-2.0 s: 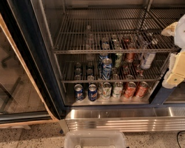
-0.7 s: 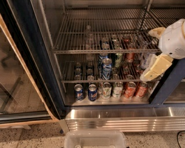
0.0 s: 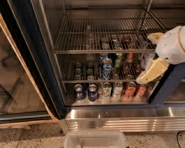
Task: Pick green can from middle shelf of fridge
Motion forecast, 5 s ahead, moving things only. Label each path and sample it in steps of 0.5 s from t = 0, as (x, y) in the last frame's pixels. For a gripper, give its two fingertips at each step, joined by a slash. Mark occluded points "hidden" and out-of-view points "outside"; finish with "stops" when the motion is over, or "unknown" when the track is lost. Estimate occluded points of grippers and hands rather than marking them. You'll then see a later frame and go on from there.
robot gripper: (137, 82)/(147, 37) (127, 89)/(141, 48) (121, 90)/(137, 54) (117, 89)/(136, 57) (112, 87)/(134, 60) (113, 84)/(136, 61) (112, 84)/(135, 61) (112, 81)/(135, 60) (113, 75)/(137, 56) (112, 74)/(136, 56) (111, 71)/(136, 54)

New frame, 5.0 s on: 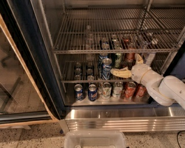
robot gripper: (111, 71)/(136, 54) (112, 67)/(135, 53) (117, 62)/(128, 55) (117, 61)/(127, 57) (115, 62)/(127, 56) (116, 62)/(128, 56) (122, 63)/(133, 56) (125, 63)/(136, 56) (126, 62)/(135, 56) (126, 62)/(134, 56) (125, 61)/(133, 55)

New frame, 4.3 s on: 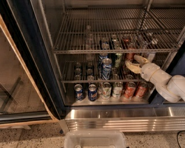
robot gripper: (126, 62)/(134, 56) (125, 61)/(133, 55) (124, 60)/(132, 54) (123, 59)/(131, 53) (123, 60)/(133, 53) (121, 60)/(131, 54) (120, 60)/(130, 54) (119, 60)/(129, 54) (119, 60)/(129, 54) (118, 59)/(127, 54) (116, 59)/(125, 54)

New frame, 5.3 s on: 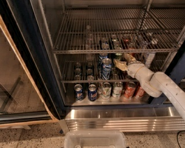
green can: (118, 59) (118, 59) (118, 59) (118, 59) (118, 59) (118, 59) (119, 59) (120, 60) (121, 60) (123, 60) (126, 61)
robot gripper: (114, 60)/(124, 55) (114, 60)/(124, 54) (113, 59)/(124, 54) (112, 59)/(124, 53) (110, 59)/(125, 52) (112, 58)/(123, 54) (113, 58)/(124, 54) (114, 59)/(127, 54) (115, 58)/(129, 54) (116, 59)/(130, 55) (119, 60)/(134, 57)

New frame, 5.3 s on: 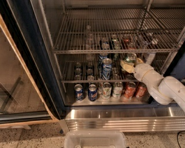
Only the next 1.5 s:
green can: (129, 63) (128, 63) (128, 66) (129, 69)
robot gripper: (121, 61)/(137, 59) (121, 62)/(136, 59) (120, 65)/(137, 62) (121, 68)/(138, 66)

